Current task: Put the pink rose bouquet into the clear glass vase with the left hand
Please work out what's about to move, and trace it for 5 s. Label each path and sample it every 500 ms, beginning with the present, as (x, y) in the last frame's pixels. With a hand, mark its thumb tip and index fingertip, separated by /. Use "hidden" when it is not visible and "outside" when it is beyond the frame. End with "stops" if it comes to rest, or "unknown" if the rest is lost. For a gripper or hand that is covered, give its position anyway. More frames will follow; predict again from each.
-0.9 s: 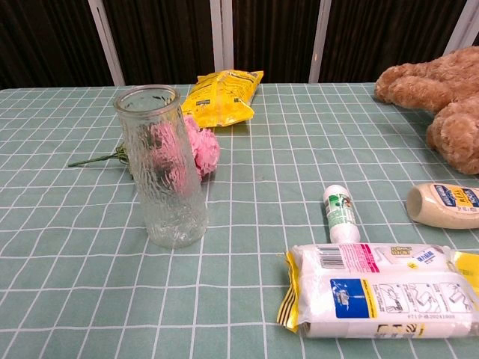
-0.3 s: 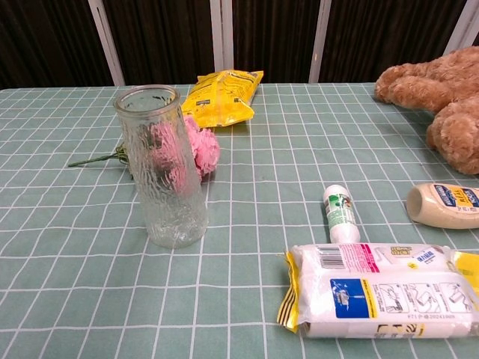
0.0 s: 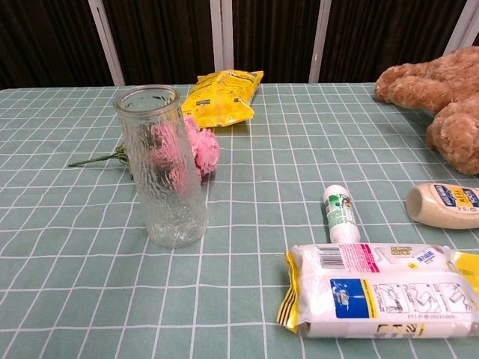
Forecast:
pink rose bouquet: (163, 153) (163, 153) (163, 153) (163, 153) (169, 152) (170, 152) (171, 155) (167, 142) (103, 93) (16, 7) (61, 17)
left robot hand: outside outside (48, 162)/(69, 90) (121, 190)/(142, 126) (150, 182)/(168, 117) (159, 178)/(174, 128) (164, 173)/(174, 142) (157, 156)/(166, 135) (97, 117)/(102, 91) outside outside

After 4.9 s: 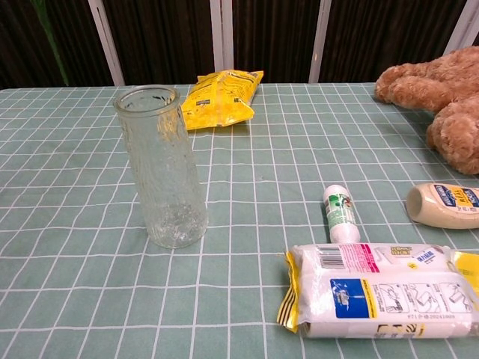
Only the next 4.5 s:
pink rose bouquet: (45, 19) (126, 9) (134, 14) (129, 16) (132, 22) (136, 50) (140, 62) stops
left robot hand: outside outside outside outside (126, 6)/(136, 0) (139, 39)/(146, 28) (116, 68)/(125, 31) outside outside outside

